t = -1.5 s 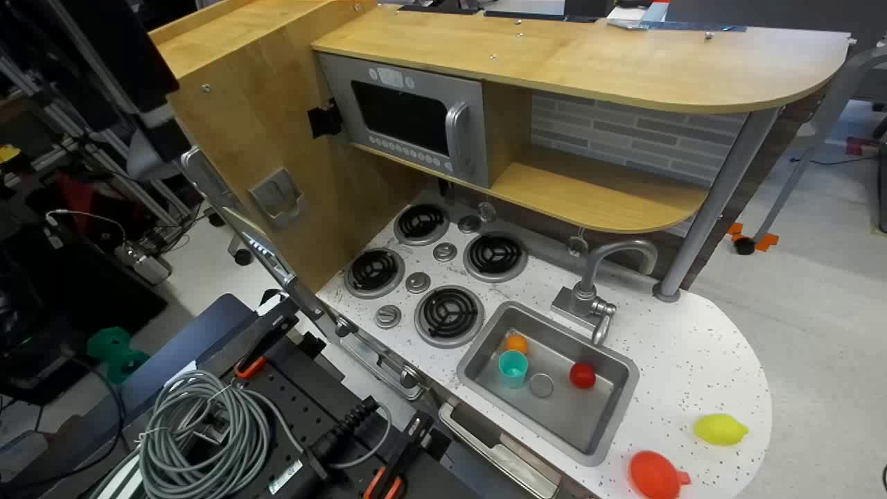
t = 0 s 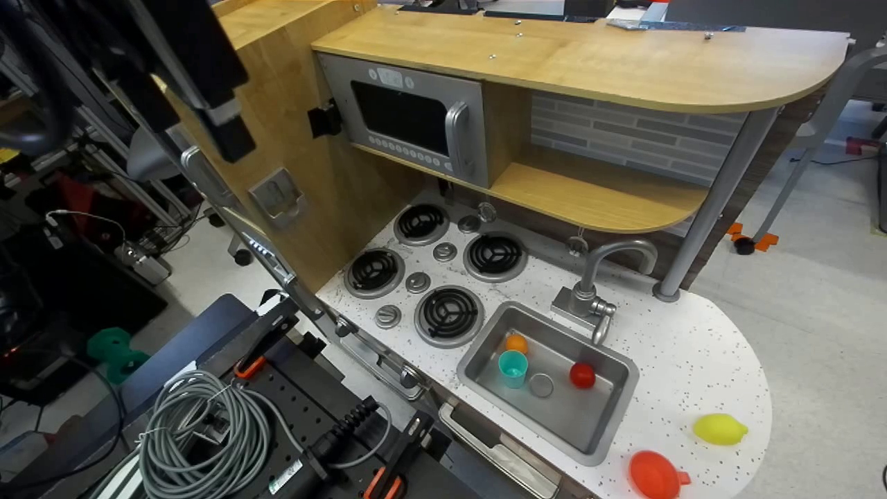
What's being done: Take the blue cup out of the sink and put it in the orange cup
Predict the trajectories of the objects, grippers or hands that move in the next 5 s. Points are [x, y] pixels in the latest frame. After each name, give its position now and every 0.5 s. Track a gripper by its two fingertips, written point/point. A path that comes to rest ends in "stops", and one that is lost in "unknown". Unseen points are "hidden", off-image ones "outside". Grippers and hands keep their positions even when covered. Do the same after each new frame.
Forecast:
robot gripper: [175, 155]/[240, 155] [318, 133]/[402, 157] [384, 186]/[465, 213] [446, 243]/[521, 273] [502, 297]/[571, 333] [523, 334]/[588, 369] [519, 351]/[578, 382] [515, 357]/[570, 385] [510, 361]/[562, 386] [506, 364]/[553, 387] [514, 381]/[553, 394]

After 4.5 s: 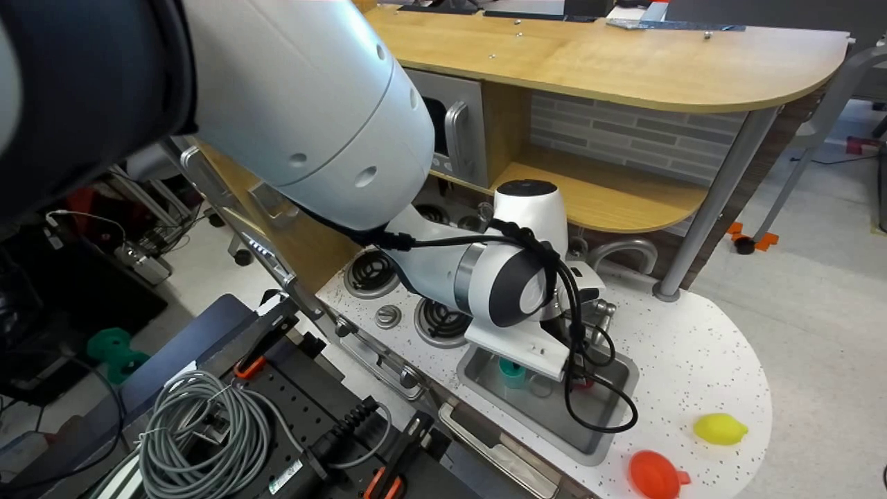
blue-green plastic cup: [513, 369] [514, 375] [517, 381] [517, 380] [536, 384] [567, 394] [614, 416] [645, 444] [668, 465] [666, 465] [657, 469]
robot gripper: [506, 365]/[553, 387] [515, 381]/[552, 394] [524, 385]/[538, 394] [526, 382]/[532, 386] [546, 388]/[552, 393] [577, 402]/[584, 406] [626, 424]/[633, 430] [657, 455]/[665, 461] [678, 476]/[687, 484] [675, 472]/[683, 483] [661, 467]/[678, 489]

